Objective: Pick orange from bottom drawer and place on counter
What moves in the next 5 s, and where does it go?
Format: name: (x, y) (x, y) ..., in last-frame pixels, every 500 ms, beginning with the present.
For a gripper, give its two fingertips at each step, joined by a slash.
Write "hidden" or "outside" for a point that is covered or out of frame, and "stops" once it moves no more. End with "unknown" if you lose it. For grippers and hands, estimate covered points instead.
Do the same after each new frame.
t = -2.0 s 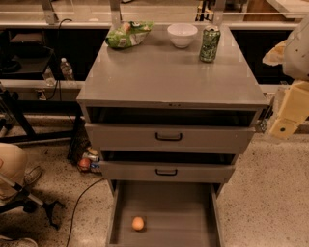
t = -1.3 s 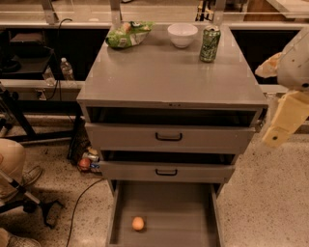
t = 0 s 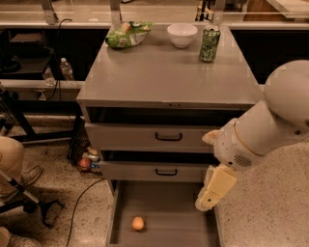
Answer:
robot gripper: (198, 207)/(203, 139) (191, 219)/(202, 160) (187, 225)/(199, 171) (185, 228)/(195, 177) (182, 232)/(192, 182) (172, 240)/(181, 194) (160, 245)/(169, 204) (159, 242)/(168, 201) (158, 240)/(166, 199) (156, 237)/(164, 197) (152, 235)/(160, 197)

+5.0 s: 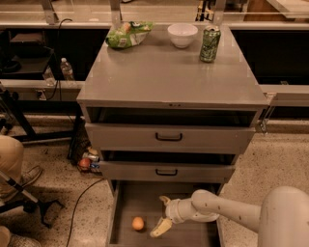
orange: (138, 223) (138, 223) (138, 223) (138, 223) (138, 223) (138, 223) (138, 223) (139, 223) (142, 221) (144, 219) (148, 216)
robot gripper: (152, 235)/(160, 197) (148, 235)/(156, 200) (146, 235)/(155, 201) (143, 238)/(148, 202) (139, 240)/(141, 203) (136, 240)/(139, 203) (134, 239)/(136, 203) (132, 233)/(134, 210) (135, 229)/(136, 211) (138, 226)/(138, 212) (142, 222)/(142, 210)

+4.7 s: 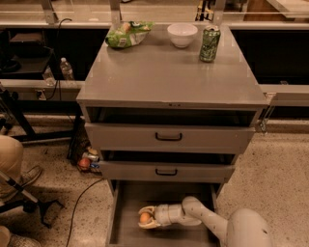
orange: (145, 219) (149, 215) (154, 211) (159, 207) (161, 204) (162, 202) (165, 194) (170, 187) (174, 184) (190, 169) (198, 159)
robot gripper: (139, 224)/(139, 212) (143, 220)/(143, 209) (147, 216)/(148, 204) (151, 213)/(153, 199) (152, 210)/(155, 196) (153, 207)/(156, 193) (155, 199)/(159, 185) (159, 192)/(164, 177) (163, 189)/(168, 174) (178, 171)/(186, 158) (186, 161)/(193, 148)

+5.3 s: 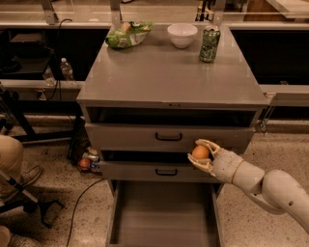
orange: (201, 153) (204, 142) (211, 121) (216, 108) (218, 102) (220, 89) (215, 77) (213, 73) (214, 73) (212, 72) (211, 72)
robot gripper: (189, 155)/(196, 142) (191, 144)/(200, 130) (197, 121)/(209, 107) (200, 108)/(214, 94) (203, 101)/(217, 88) (204, 88)/(219, 75) (199, 77)/(214, 63) (198, 72)/(212, 60) (199, 71)/(212, 61) (199, 70)/(211, 60) (197, 70)/(212, 59)

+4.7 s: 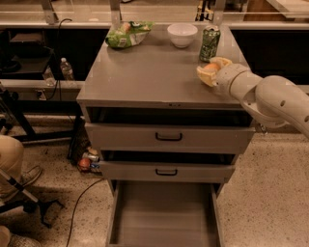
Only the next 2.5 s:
robot gripper: (198, 69)/(211, 60) (196, 71)/(212, 59) (193, 72)/(213, 59) (187, 76)/(221, 56) (188, 80)/(236, 52) (192, 80)/(243, 51)

